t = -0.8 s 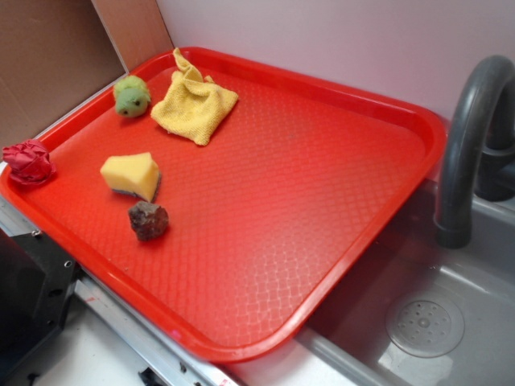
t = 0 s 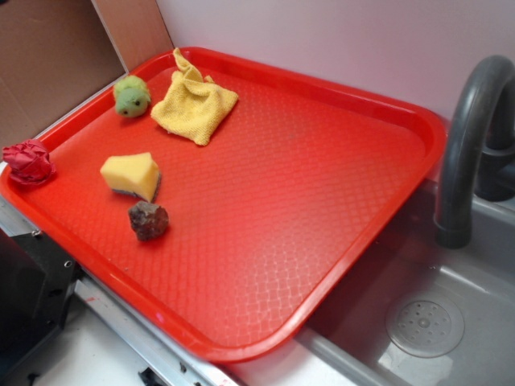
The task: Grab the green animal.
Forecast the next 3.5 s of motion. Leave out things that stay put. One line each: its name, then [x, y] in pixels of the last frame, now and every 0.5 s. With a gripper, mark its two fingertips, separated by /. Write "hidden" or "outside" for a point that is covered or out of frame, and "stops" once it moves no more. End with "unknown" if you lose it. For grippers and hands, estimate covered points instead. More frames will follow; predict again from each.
green plush animal: [132, 96] [132, 96] [132, 96] [132, 96] [134, 96] [133, 83] [99, 43] [64, 2]
robot's right gripper: outside/[3, 4] [13, 38]/[68, 7] [60, 66]/[111, 41] [89, 91]/[138, 71] [112, 106]/[158, 91] [130, 101]/[162, 91] [107, 56]/[137, 49] [84, 9]/[111, 1]

